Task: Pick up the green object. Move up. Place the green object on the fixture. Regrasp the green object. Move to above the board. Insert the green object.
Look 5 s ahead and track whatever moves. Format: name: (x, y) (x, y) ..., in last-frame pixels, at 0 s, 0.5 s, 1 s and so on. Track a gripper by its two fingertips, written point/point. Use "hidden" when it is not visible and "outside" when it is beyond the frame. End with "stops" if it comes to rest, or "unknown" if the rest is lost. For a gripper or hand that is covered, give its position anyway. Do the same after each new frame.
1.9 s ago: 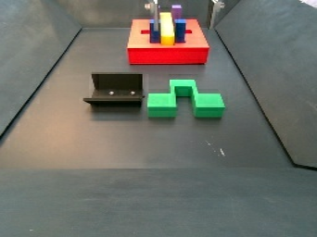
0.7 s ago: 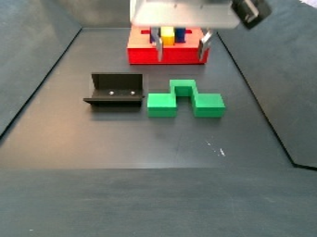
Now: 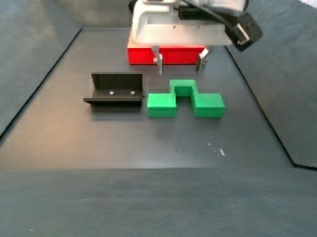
green arch-shaped block: (185, 100) (185, 100) (185, 100) (185, 100) (188, 100) (187, 98) (186, 98) (187, 96) (188, 91) (189, 85) (182, 68)
gripper: (160, 71)/(195, 71) (163, 78)/(197, 77) (165, 83)/(198, 82) (166, 88)/(199, 87) (176, 89)/(190, 89) (173, 86)/(187, 86) (172, 87)/(187, 87) (172, 88)/(187, 87) (175, 72)/(190, 72) (175, 75)/(191, 74) (168, 58)/(185, 58)

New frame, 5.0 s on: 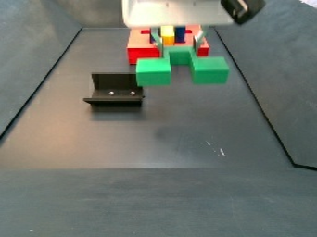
green arch-shaped block: (182, 68) (183, 59) (184, 60) (171, 66) (158, 65) (146, 60) (134, 54) (120, 55) (110, 58) (103, 66) (97, 71)
gripper: (168, 58)/(185, 58) (168, 44)/(186, 44) (169, 41)/(188, 42) (157, 47)/(175, 46) (147, 43)/(164, 43) (138, 44)/(155, 46) (125, 31)/(142, 32) (112, 31)/(129, 33) (101, 35)/(118, 36) (94, 44)/(111, 44) (87, 53)/(104, 53)

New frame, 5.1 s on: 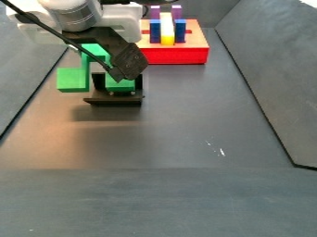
green arch-shaped block: (96, 72) (101, 75) (103, 75) (106, 79) (110, 81) stops
gripper: (88, 53)/(104, 53) (92, 54)/(108, 54) (95, 54)/(112, 54) (100, 60)/(116, 61) (103, 63)/(119, 63) (90, 56)/(126, 58) (79, 44)/(119, 48) (68, 49)/(109, 59) (66, 63)/(105, 75) (74, 70)/(112, 80) (81, 74)/(119, 82)

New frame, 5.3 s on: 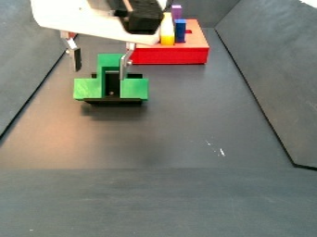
gripper: (77, 69)/(119, 77) (69, 47)/(114, 58) (69, 17)/(114, 31) (85, 16)/(125, 29) (101, 20)/(137, 30) (110, 27)/(146, 34) (108, 30)/(143, 34) (99, 28)/(135, 31) (98, 30)/(134, 29) (93, 38)/(128, 37) (87, 43)/(124, 42)

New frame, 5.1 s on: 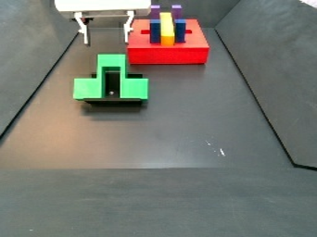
green arch-shaped block: (111, 81) (111, 81) (111, 81) (111, 81) (112, 80) (112, 77) (110, 76) (108, 67) (106, 60) hidden hidden
gripper: (88, 44)/(124, 43) (91, 54)/(127, 52) (93, 62)/(128, 60) (94, 67)/(129, 66) (96, 71)/(131, 69) (105, 67)/(121, 67) (103, 66)/(119, 66) (104, 64)/(120, 64) (95, 29)/(113, 28) outside outside

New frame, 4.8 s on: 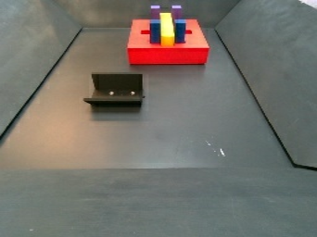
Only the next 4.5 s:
green arch-shaped block: hidden hidden hidden hidden hidden hidden hidden (166, 1) (164, 4) (165, 7)

